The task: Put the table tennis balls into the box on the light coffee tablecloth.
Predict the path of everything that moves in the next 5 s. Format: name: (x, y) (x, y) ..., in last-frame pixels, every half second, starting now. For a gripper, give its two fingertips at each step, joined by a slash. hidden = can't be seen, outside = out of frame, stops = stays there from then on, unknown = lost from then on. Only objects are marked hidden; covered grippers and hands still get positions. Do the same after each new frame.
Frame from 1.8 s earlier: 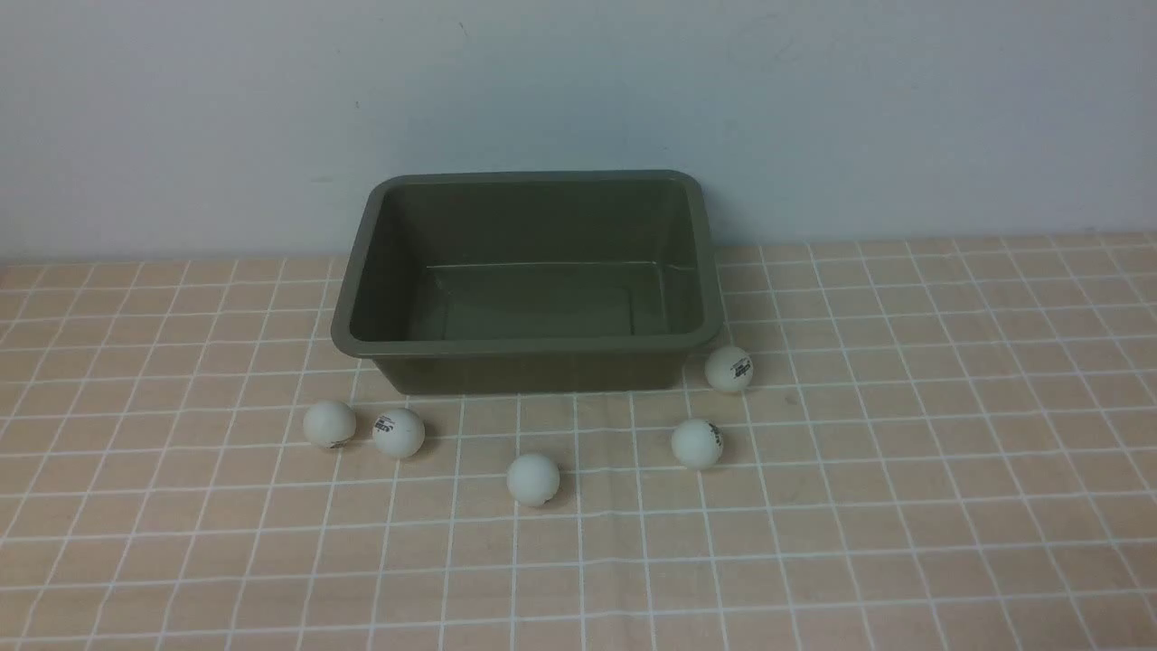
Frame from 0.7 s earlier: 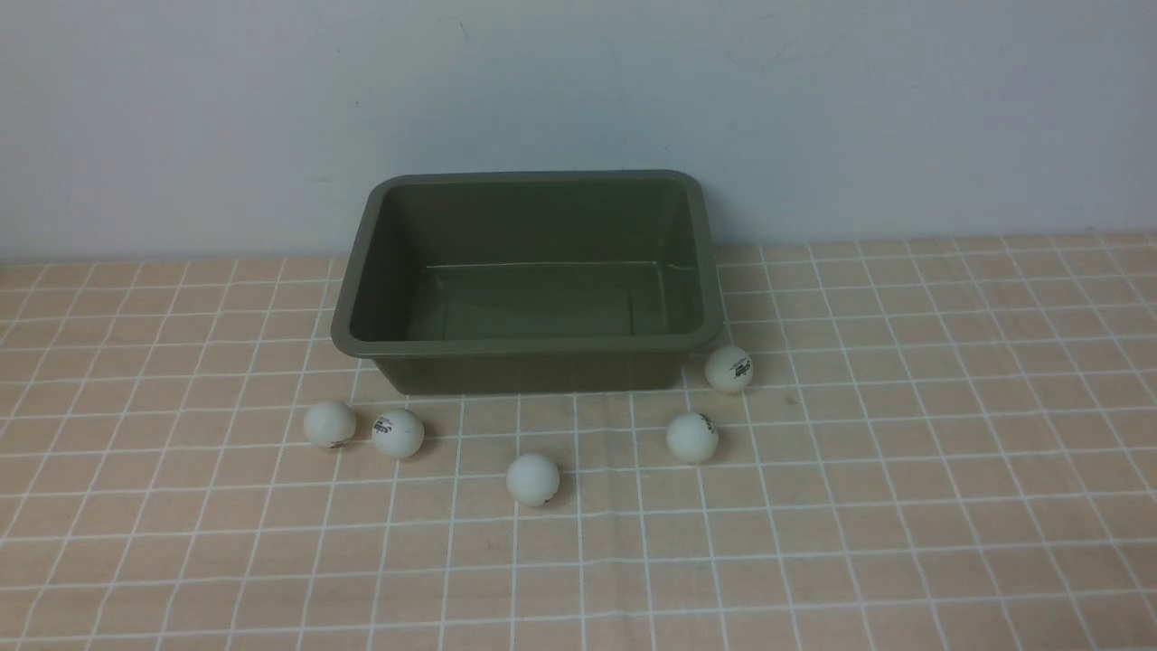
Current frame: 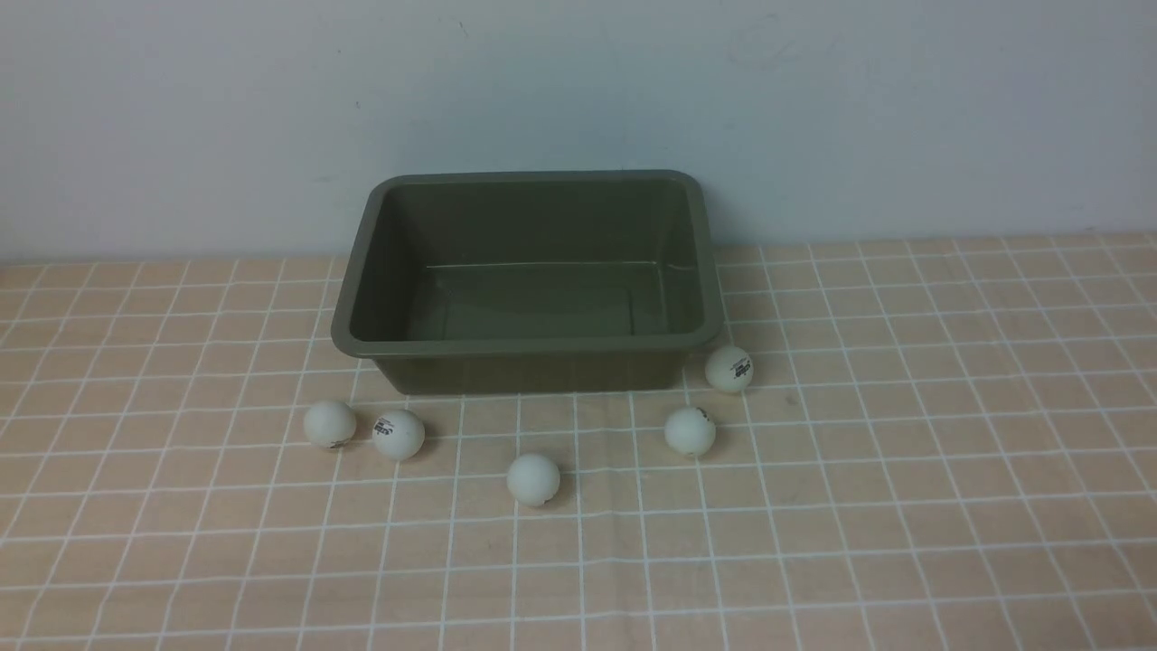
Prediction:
robot's left gripper: outside outside outside outside outside/(3, 555) (13, 594)/(72, 573) (22, 482)/(107, 497) (144, 383)/(197, 422) (204, 385)/(254, 416) (284, 384)/(314, 427) (309, 396)/(332, 442)

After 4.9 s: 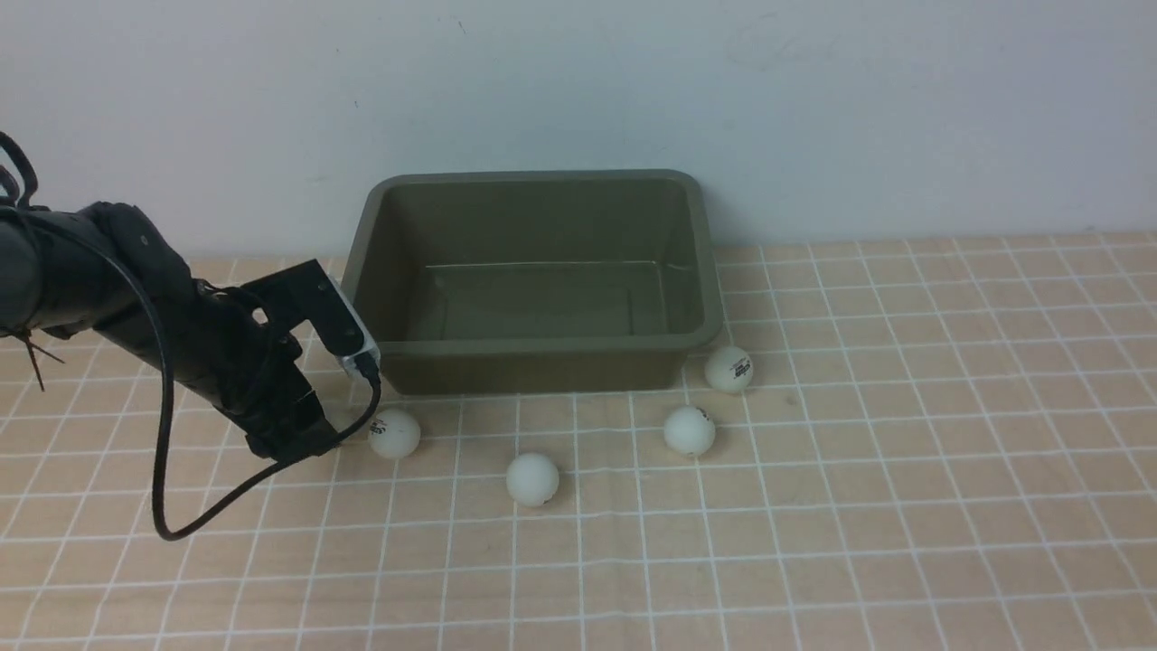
white table tennis ball: hidden (318, 360) (353, 349) (411, 331) (468, 313) (524, 288) (580, 282) (628, 302) (648, 317) (642, 313) (640, 309)
robot's left gripper: (308, 399)/(331, 444) (312, 394)/(328, 429) (281, 270)/(300, 311) (397, 243)/(415, 280) (308, 157)/(355, 193) (298, 234)/(319, 238) (332, 473)/(336, 476) (373, 439)/(416, 470) (366, 416)/(418, 439) (370, 443)/(420, 467) (390, 411)/(440, 433)

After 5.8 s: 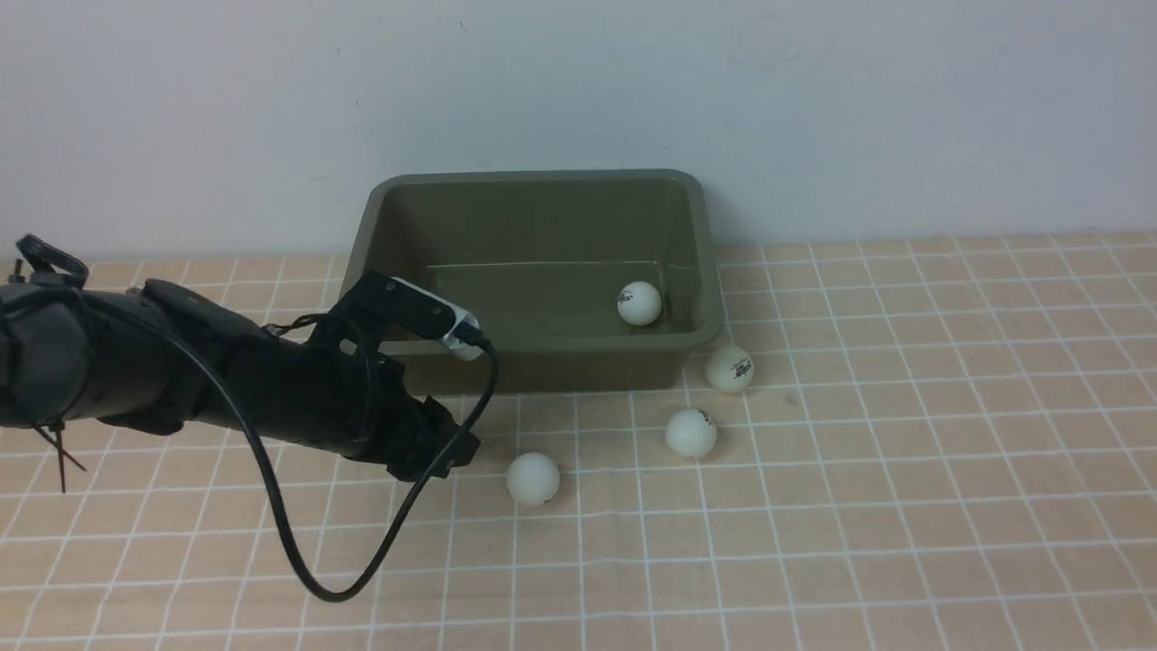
white table tennis ball: hidden hidden (486, 244) (544, 351) (578, 351) (592, 351) (586, 351) hidden hidden hidden hidden
robot's left gripper: (442, 426)/(475, 447) (424, 355)/(460, 383) (479, 215)/(516, 238) (453, 226)/(480, 239) (449, 398)/(449, 398) (510, 498)/(510, 498) (515, 455)/(570, 487) (515, 449)/(564, 469) (526, 456)/(577, 480) (556, 432)/(599, 456) (541, 258)/(585, 277)

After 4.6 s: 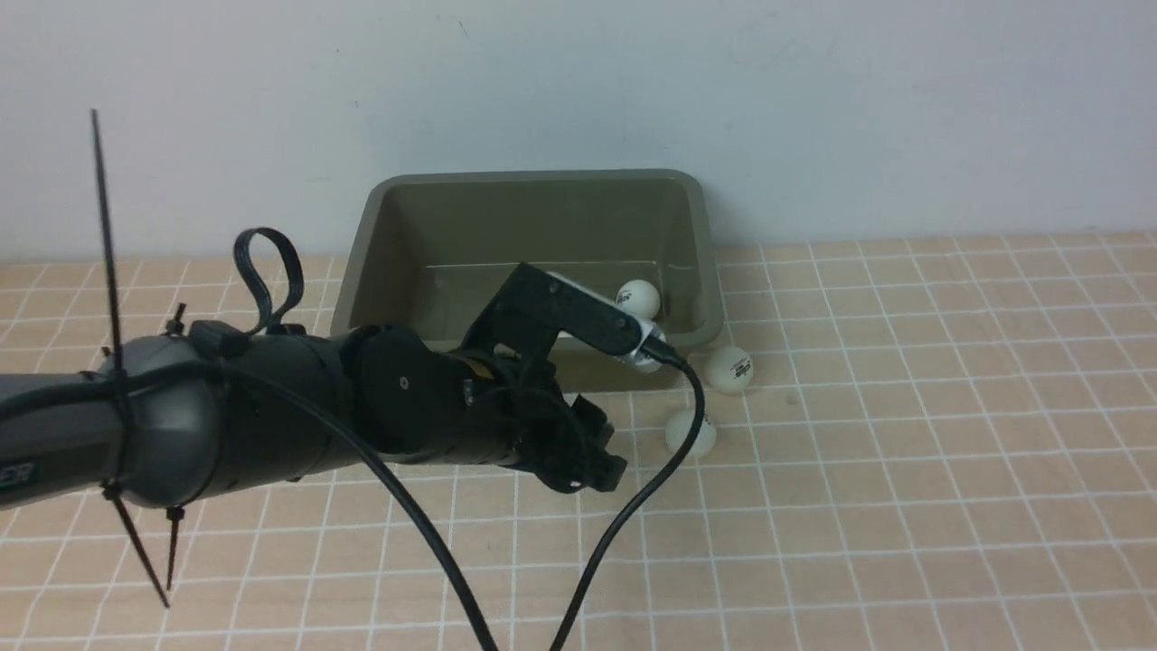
white table tennis ball: hidden (566, 351) (569, 349) (577, 349) (587, 351) (597, 354) (590, 353) stops
white table tennis ball: hidden hidden (532, 354) (513, 346) (479, 331) (445, 315) (432, 319) stops
robot's left gripper: (565, 415)/(608, 442) (527, 233)/(571, 250) (534, 203)/(576, 221) (442, 141)/(463, 149) (277, 203)/(291, 209) (235, 440)/(249, 446) (202, 425)/(217, 432) (215, 408)/(229, 415) (217, 402)/(231, 409) (221, 394)/(235, 401) (224, 384)/(239, 391)
robot's right gripper: outside outside outside outside outside (1038, 344)/(1072, 320) (902, 288)/(927, 270) (843, 316)/(856, 293) (770, 352)/(785, 322) (733, 372)/(755, 333) (719, 368)/(742, 331)

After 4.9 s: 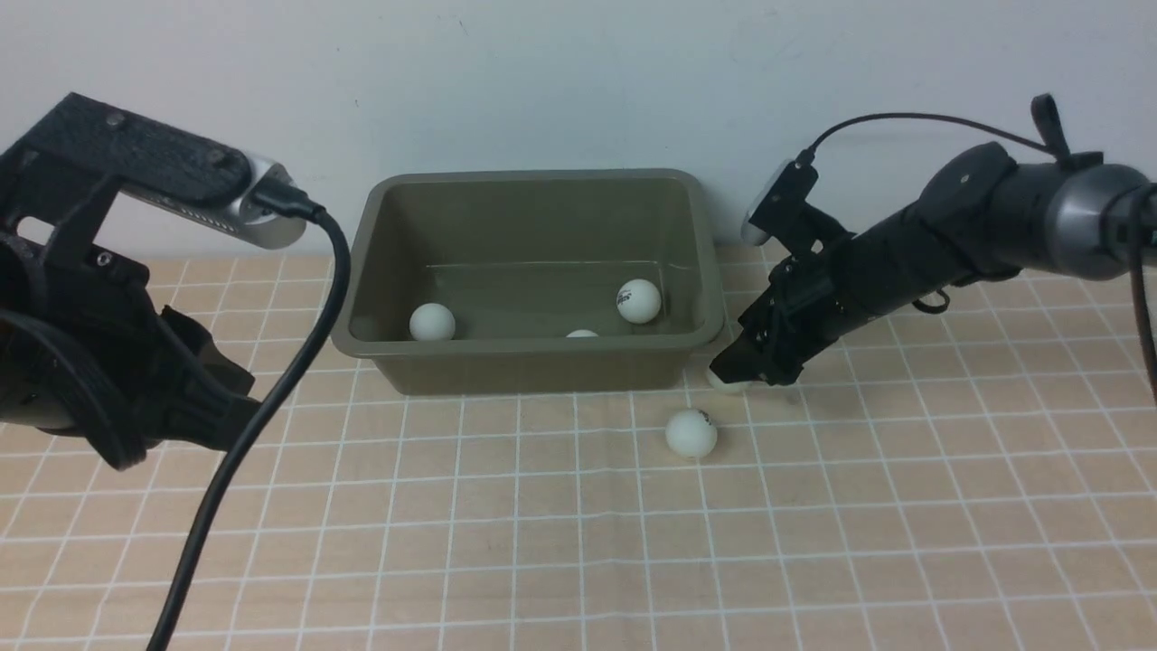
white table tennis ball: (729, 369) hidden (776, 336) (710, 325) (645, 313) (580, 302) (542, 287) (519, 282) (518, 291) (517, 300) (528, 300)
robot's left gripper: (224, 386)/(238, 393) (229, 384)/(243, 390) (230, 384)/(244, 391) (232, 384)/(246, 391) (232, 384)/(247, 391) (232, 384)/(247, 391) (232, 384)/(247, 391) (252, 387)/(267, 394) (255, 388)/(270, 394) (259, 388)/(273, 394) (257, 400)/(272, 406)
robot's right gripper: (720, 371)/(743, 333) (716, 378)/(740, 342) (762, 348)/(781, 321) (643, 246)/(660, 219) (612, 248)/(639, 211) (779, 143)/(809, 102) (784, 310)/(816, 282) (679, 398)/(730, 367) (673, 417)/(729, 398) (656, 422)/(709, 403) (655, 419)/(708, 399)

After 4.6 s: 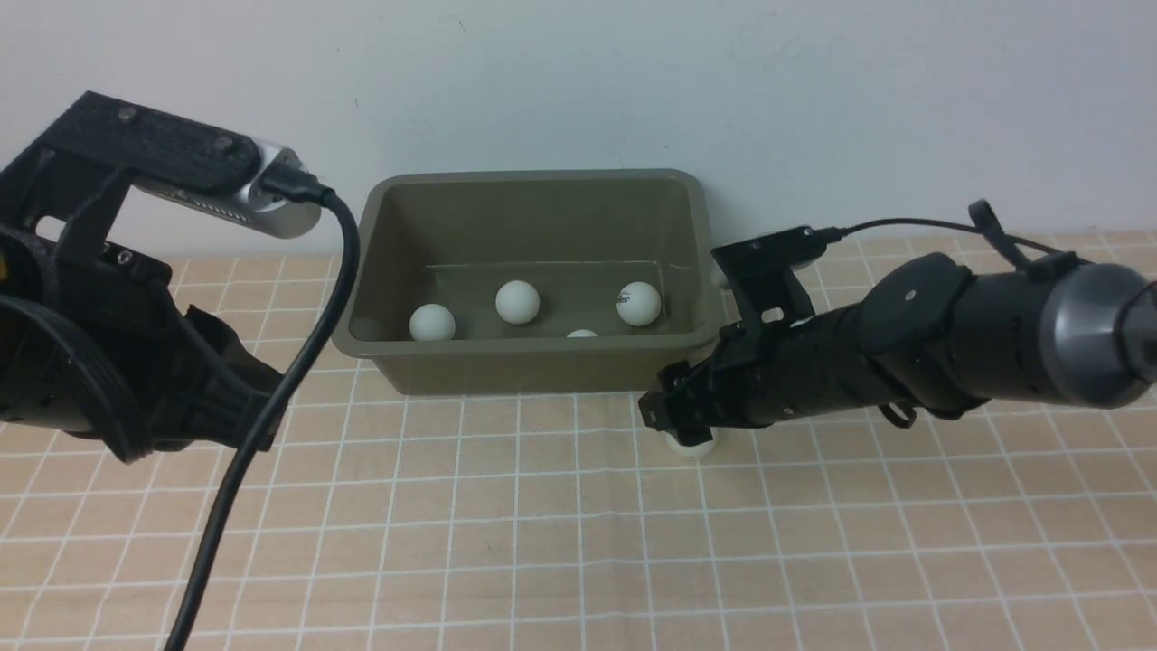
white table tennis ball: (638, 304) (638, 304) (638, 304) (638, 304) (638, 304) (635, 309) (616, 322) (600, 303) stops
white table tennis ball: (582, 351) (582, 351) (582, 351) (582, 351) (582, 351) (575, 349) (542, 336) (517, 315) (507, 306) (513, 308) (522, 311)
white table tennis ball: (517, 302) (531, 300) (545, 299) (559, 300) (566, 298) (568, 297) (567, 297) (558, 292) (551, 285) stops
white table tennis ball: (691, 432) hidden hidden hidden (689, 250) (603, 243) (638, 259) stops
robot's left gripper: (259, 388)/(273, 395) (258, 400)/(272, 407) (258, 400)/(272, 407) (258, 400)/(272, 407) (261, 387)/(274, 394) (261, 387)/(274, 394) (262, 399)/(276, 406) (270, 357)/(284, 364) (277, 347)/(291, 354) stops
robot's right gripper: (650, 411)/(704, 392) (657, 421)/(710, 402) (669, 428)/(705, 415) (767, 333)/(802, 321) (652, 225)/(682, 213) (577, 228)/(608, 210) outside outside outside outside (1149, 588)/outside

